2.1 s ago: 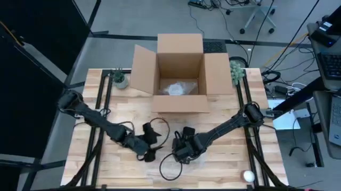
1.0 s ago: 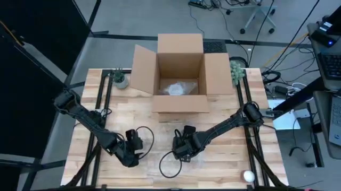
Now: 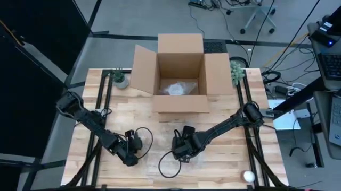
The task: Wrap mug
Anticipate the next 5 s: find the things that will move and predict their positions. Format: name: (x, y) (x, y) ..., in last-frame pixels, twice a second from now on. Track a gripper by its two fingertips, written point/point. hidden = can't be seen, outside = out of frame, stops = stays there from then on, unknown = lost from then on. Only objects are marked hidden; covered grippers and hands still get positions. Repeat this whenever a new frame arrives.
left gripper: (140, 146)/(140, 150) (132, 142)/(132, 144) (145, 144)/(145, 145) (159, 142)/(159, 144) (172, 140)/(172, 142) (175, 139)/(175, 141) stops
right gripper: (178, 144)/(178, 148) (170, 145)/(170, 148) (168, 145)/(168, 149) (169, 146)/(169, 149) (170, 146)/(170, 149) (172, 144)/(171, 150) (173, 143)/(172, 151) (177, 145)/(176, 154) (178, 147)/(178, 157) (176, 146)/(176, 153) (176, 146)/(176, 152)

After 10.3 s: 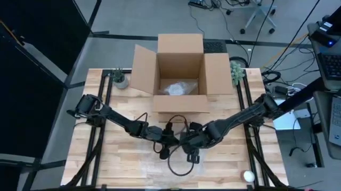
left gripper: (181, 141)/(181, 143) (181, 141)/(181, 143) (181, 141)/(181, 143) (181, 141)/(181, 143) (182, 142)/(182, 143) (182, 141)/(182, 143) (181, 141)/(181, 143) (175, 140)/(175, 143) (165, 139)/(164, 144) (154, 138)/(153, 144) (147, 137)/(146, 144)
right gripper: (183, 142)/(182, 148) (180, 140)/(179, 145) (177, 138)/(177, 144) (177, 140)/(177, 145) (183, 142)/(183, 149) (182, 144)/(182, 150) (181, 146)/(181, 152) (181, 147)/(180, 152) stops

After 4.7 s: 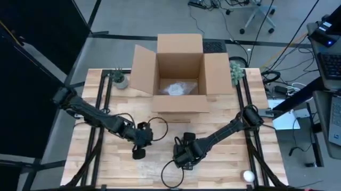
clear bubble wrap sheet: (168, 155) (168, 155) (168, 155) (169, 155) (169, 155) (169, 155) (170, 155) (176, 154) (178, 154) (180, 153) (182, 152)
left gripper: (150, 137)/(149, 144) (145, 137)/(143, 143) (138, 142)/(137, 147) (139, 146)/(139, 150) (147, 146)/(147, 149) (155, 147)/(155, 149) (155, 147)/(155, 149) (168, 143)/(168, 145) (173, 143)/(173, 145) (177, 145)/(177, 147) (179, 146)/(179, 147)

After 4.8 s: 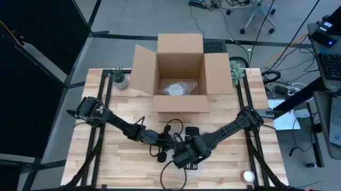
clear bubble wrap sheet: (181, 153) (183, 152) (184, 151) (185, 151) (188, 150) (189, 149) (189, 149) (188, 148) stops
left gripper: (179, 145)/(179, 147) (180, 146)/(180, 147) (180, 146)/(180, 148) (185, 145)/(185, 147) (192, 137)/(192, 138) (192, 137)/(192, 139) (193, 137)/(193, 139) (191, 135)/(191, 137) (189, 133)/(189, 135) (181, 129)/(181, 131) (183, 126)/(183, 128)
right gripper: (181, 145)/(181, 155) (190, 151)/(190, 162) (206, 142)/(204, 150) (198, 140)/(196, 149) (196, 137)/(194, 146) (195, 137)/(193, 145) (191, 137)/(188, 145) stops

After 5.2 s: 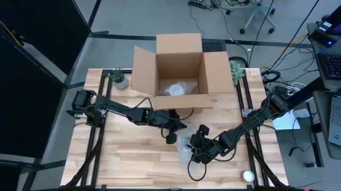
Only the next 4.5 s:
left gripper: (187, 126)/(187, 128) (184, 129)/(184, 131) (183, 129)/(183, 131) (183, 129)/(183, 131) (184, 132)/(184, 134) (185, 135)/(185, 137) (186, 138)/(186, 141) stops
right gripper: (189, 137)/(186, 145) (189, 137)/(186, 146) (188, 142)/(186, 150) (180, 143)/(180, 149) (179, 142)/(179, 148) (180, 142)/(180, 147) (181, 141)/(181, 145) (188, 133)/(188, 137) (188, 129)/(187, 134) (181, 133)/(180, 137)

